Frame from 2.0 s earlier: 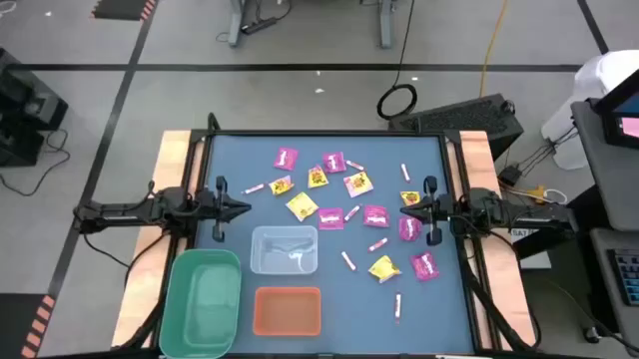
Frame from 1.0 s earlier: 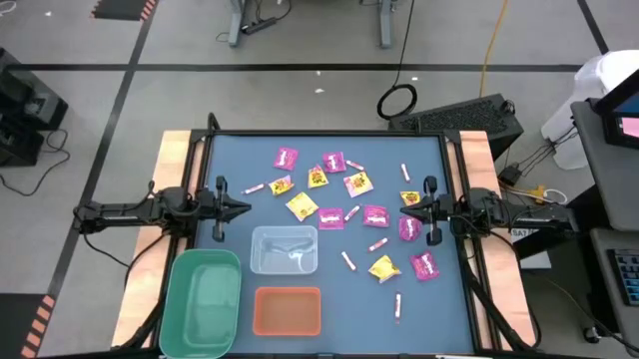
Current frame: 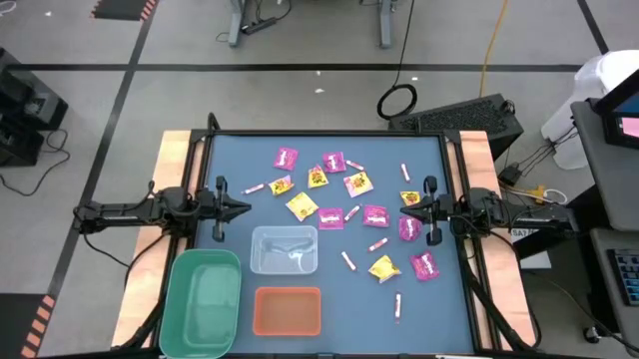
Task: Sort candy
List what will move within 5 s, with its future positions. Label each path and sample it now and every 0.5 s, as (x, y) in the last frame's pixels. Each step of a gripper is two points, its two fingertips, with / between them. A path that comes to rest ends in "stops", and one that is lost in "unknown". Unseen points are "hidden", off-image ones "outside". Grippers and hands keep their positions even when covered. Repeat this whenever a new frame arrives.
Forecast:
robot's left gripper: (251, 207)/(251, 209) (251, 207)/(251, 209) (251, 207)/(251, 209) (251, 207)/(251, 209) (251, 207)/(251, 209) (251, 207)/(251, 209) (251, 207)/(251, 209) (251, 206)/(251, 208) (251, 206)/(251, 208) (251, 203)/(251, 205) (247, 194)/(247, 196)
robot's right gripper: (400, 210)/(400, 210) (400, 210)/(400, 210) (400, 210)/(400, 210) (400, 210)/(400, 210) (400, 210)/(400, 210) (400, 210)/(400, 210) (404, 206)/(404, 206) (415, 186)/(415, 186) (398, 185)/(398, 185) (389, 189)/(389, 189) (378, 200)/(378, 200)

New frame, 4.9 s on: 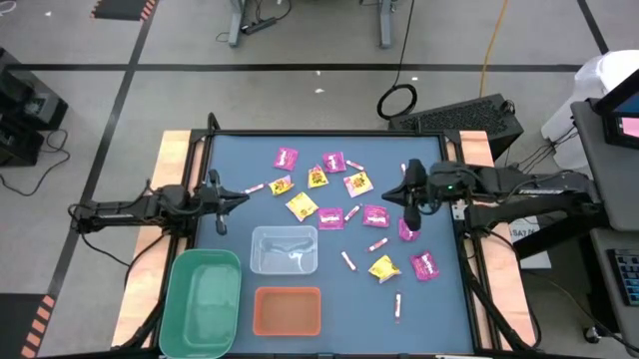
robot's left gripper: (249, 196)/(249, 198) (234, 181)/(234, 184) (258, 173)/(258, 176) (278, 199)/(278, 201) (295, 209)/(295, 212) (310, 216)/(311, 219) stops
robot's right gripper: (381, 198)/(381, 198) (371, 207)/(371, 207) (367, 215)/(367, 215) (369, 215)/(369, 215) (391, 208)/(392, 207) (407, 202)/(414, 194) (405, 202)/(414, 195) (407, 206)/(415, 199) (406, 207)/(410, 203) (404, 211)/(405, 211) (381, 219)/(381, 219)

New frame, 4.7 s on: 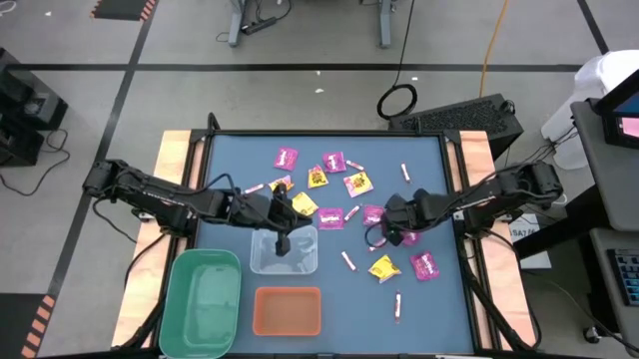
yellow candy packet: hidden hidden (344, 231) (345, 233) (345, 234) (342, 237) (336, 238) (328, 238) (319, 237) (312, 252) (305, 266)
robot's left gripper: (311, 221)/(311, 223) (317, 225)/(317, 227) (324, 233)/(322, 250) (335, 230)/(333, 250) (337, 232)/(335, 244) (336, 239)/(336, 240) (322, 238)/(322, 239) (308, 230)/(308, 231) (306, 242)/(306, 244) (296, 271)/(296, 272) (291, 278)/(291, 279)
robot's right gripper: (399, 217)/(399, 216) (364, 226)/(364, 226) (350, 241)/(350, 241) (349, 243)/(349, 243) (349, 243)/(349, 243) (350, 244)/(350, 244) (355, 239)/(358, 231) (363, 245)/(366, 238) stops

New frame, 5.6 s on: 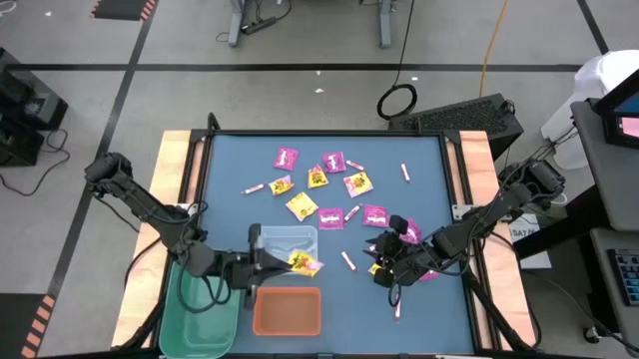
yellow candy packet: (306, 263) (303, 262) (298, 259) (291, 249) (293, 250) (299, 261) stops
yellow candy packet: (357, 183) (357, 183) (357, 183) (357, 183) (357, 183) (357, 183) (357, 183) (357, 183) (356, 188) (353, 200) (350, 211)
robot's left gripper: (293, 268)/(293, 270) (291, 268)/(291, 269) (289, 261)/(289, 263) (287, 245)/(287, 247) (293, 247)/(293, 249) (297, 245)/(297, 253) (297, 246)/(297, 255) (298, 246)/(298, 256) (299, 246)/(298, 256) (299, 246)/(298, 256) (307, 231)/(309, 241)
robot's right gripper: (364, 250)/(366, 242) (364, 250)/(366, 242) (364, 250)/(366, 242) (366, 239)/(370, 232) (364, 237)/(368, 230) (363, 221)/(367, 214) (364, 197)/(369, 188) (368, 187)/(375, 177) (363, 192)/(369, 184) (364, 191)/(364, 190) (354, 204)/(354, 204)

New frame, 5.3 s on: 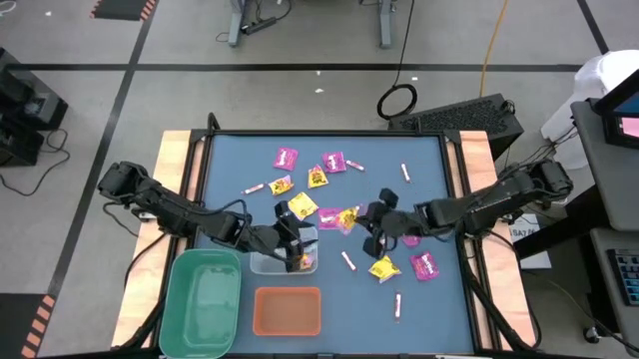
yellow candy packet: (348, 218) (349, 227) (349, 228) (348, 227) (338, 221) (322, 214) (315, 217) (313, 225) (313, 228) (313, 228) (308, 232)
robot's left gripper: (314, 225)/(317, 240) (332, 221)/(337, 240) (340, 223)/(343, 236) (341, 231)/(342, 232) (327, 224)/(327, 224) (311, 218)/(311, 219) (303, 228)/(303, 229) (302, 234)/(302, 234) (302, 229)/(302, 229) (302, 228)/(302, 229) (295, 242)/(295, 243)
robot's right gripper: (355, 220)/(355, 220) (359, 230)/(359, 230) (357, 230)/(357, 230) (358, 230)/(358, 229) (357, 243)/(359, 235) (354, 251)/(356, 242) (345, 255)/(347, 247) (345, 255)/(347, 247) (345, 255)/(347, 247) (346, 257)/(348, 249) (355, 276)/(356, 268)

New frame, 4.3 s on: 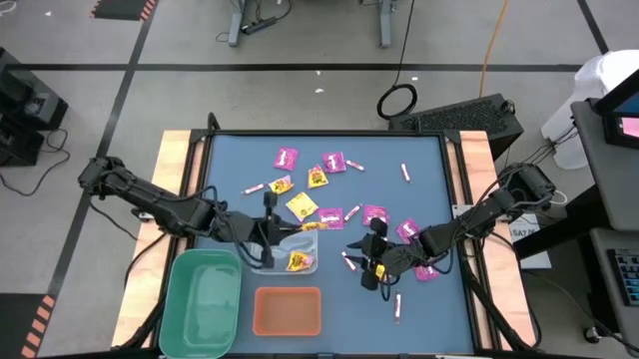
yellow candy packet: (313, 226) (312, 229) (303, 235) (294, 240) (286, 245) (280, 247) (275, 248) stops
yellow candy packet: (384, 268) (384, 268) (384, 268) (384, 268) (384, 268) (384, 269) (383, 269) (372, 269) (354, 274) (341, 277) (335, 276)
robot's left gripper: (302, 228)/(302, 229) (300, 234)/(300, 235) (284, 246)/(284, 247) (283, 246)/(283, 247) (280, 246)/(280, 247) (280, 244)/(280, 249) (282, 241)/(282, 249) (296, 243)/(295, 252) (317, 256)/(314, 270) (323, 258)/(318, 281) (329, 267)/(324, 285)
robot's right gripper: (345, 256)/(347, 247) (349, 266)/(350, 257) (379, 292)/(379, 283) (393, 295)/(394, 282) (402, 285)/(404, 273) (396, 279)/(399, 267) (397, 272)/(397, 272) (385, 275)/(385, 275) (364, 279)/(364, 279) (354, 282)/(354, 282) (347, 278)/(347, 278)

